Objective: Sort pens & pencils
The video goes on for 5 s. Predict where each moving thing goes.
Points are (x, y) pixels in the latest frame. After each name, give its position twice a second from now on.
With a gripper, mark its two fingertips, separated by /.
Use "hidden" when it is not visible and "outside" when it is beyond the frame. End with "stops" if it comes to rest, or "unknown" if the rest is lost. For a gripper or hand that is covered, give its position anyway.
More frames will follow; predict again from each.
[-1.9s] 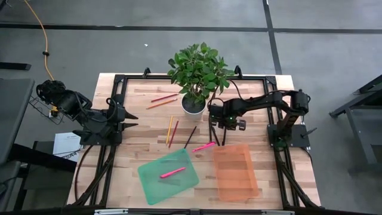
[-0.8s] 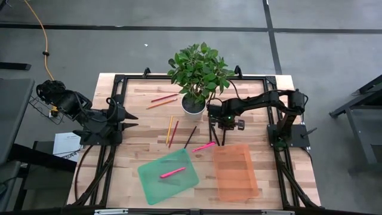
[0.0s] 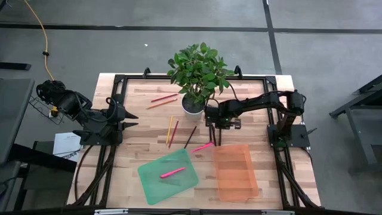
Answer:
black pen: (220, 135) (220, 133) (213, 132) (202, 138) (192, 148) (185, 156) (180, 161) (176, 163) (173, 165) stops
robot's left gripper: (138, 119)/(138, 123) (138, 119)/(138, 123) (138, 119)/(139, 123) (139, 119)/(139, 124) (142, 123)/(142, 128) (150, 136)/(150, 141) (146, 156)/(145, 161) (155, 164)/(154, 168) (167, 170)/(166, 174) (172, 167)/(171, 171) (174, 165)/(173, 169)
robot's right gripper: (220, 128)/(221, 128) (219, 125)/(220, 125) (213, 120)/(215, 120) (200, 128)/(202, 128) (188, 137)/(188, 137) (181, 147)/(182, 147) (175, 153)/(176, 152) (173, 154)/(173, 153) (170, 157)/(170, 157) stops

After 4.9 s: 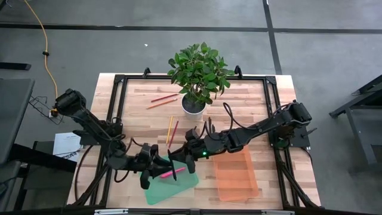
black pen: (173, 165) (173, 165) (173, 165) (173, 164) (173, 164) (172, 168) (168, 171) (162, 170) (160, 171) (160, 175) (164, 180)
robot's left gripper: (173, 165)/(173, 169) (174, 165)/(173, 169) (175, 165)/(175, 167) (175, 165)/(175, 166) (175, 164)/(175, 165) (174, 171)/(174, 172) (169, 173)/(169, 174) (164, 170)/(164, 171) (160, 170)/(160, 172) (159, 172)/(158, 174) (163, 172)/(162, 176)
robot's right gripper: (169, 157)/(169, 156) (169, 157)/(169, 157) (169, 158)/(169, 157) (169, 158)/(169, 157) (168, 157)/(169, 152) (171, 149)/(172, 143) (182, 150)/(184, 144) (189, 153)/(191, 146) (190, 151)/(192, 145) (189, 149)/(192, 143) (192, 148)/(195, 142)

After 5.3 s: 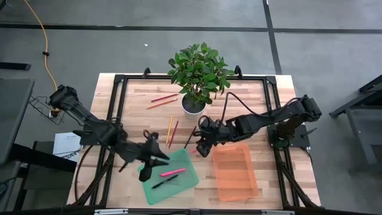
robot's left gripper: (169, 160)/(169, 164) (159, 141)/(158, 145) (157, 137)/(156, 142) (156, 136)/(156, 141) (155, 136)/(155, 140) stops
robot's right gripper: (197, 142)/(201, 137) (202, 132)/(207, 127) (216, 106)/(219, 101) (236, 107)/(235, 102) (225, 119)/(228, 118) (215, 123)/(219, 122) (213, 127)/(217, 127) (212, 131)/(217, 130) stops

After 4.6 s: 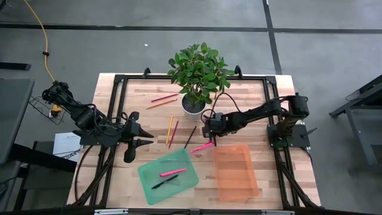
robot's right gripper: (211, 134)/(215, 133) (212, 133)/(217, 133) (214, 132)/(218, 131) (217, 133)/(221, 132) (218, 135)/(222, 134) (218, 132)/(220, 132) (216, 133)/(218, 132) (216, 133)/(219, 132) (217, 133)/(218, 133) (213, 131)/(214, 131) (206, 128)/(206, 128)

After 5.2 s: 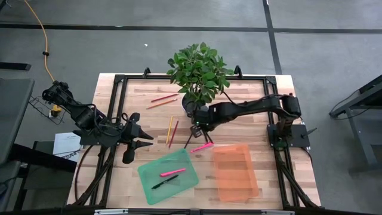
black pen: (207, 133) (192, 142) (183, 157) (179, 160) (175, 163) stops
robot's left gripper: (153, 140)/(153, 144) (153, 139)/(153, 144) (152, 145)/(151, 149) (151, 146)/(150, 150) (150, 146)/(149, 150) (152, 145)/(151, 149) (161, 137)/(160, 141) (182, 134)/(182, 137) (189, 135)/(190, 139) (181, 136)/(181, 139) (180, 138)/(180, 142)
robot's right gripper: (202, 129)/(203, 129) (188, 139)/(189, 138) (180, 154)/(180, 153) (175, 161)/(175, 161) (173, 164)/(175, 162) (174, 136)/(176, 133) (207, 121)/(208, 118) (213, 130)/(214, 128) (215, 131)/(217, 129) (210, 131)/(212, 129) (204, 134)/(206, 132)

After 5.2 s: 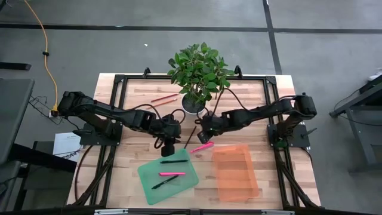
robot's right gripper: (203, 133)/(205, 131) (205, 135)/(208, 133) (205, 137)/(207, 135) (204, 139)/(207, 137) (206, 140)/(209, 138) (209, 138)/(212, 136) (210, 130)/(213, 128) (210, 133)/(213, 131) stops

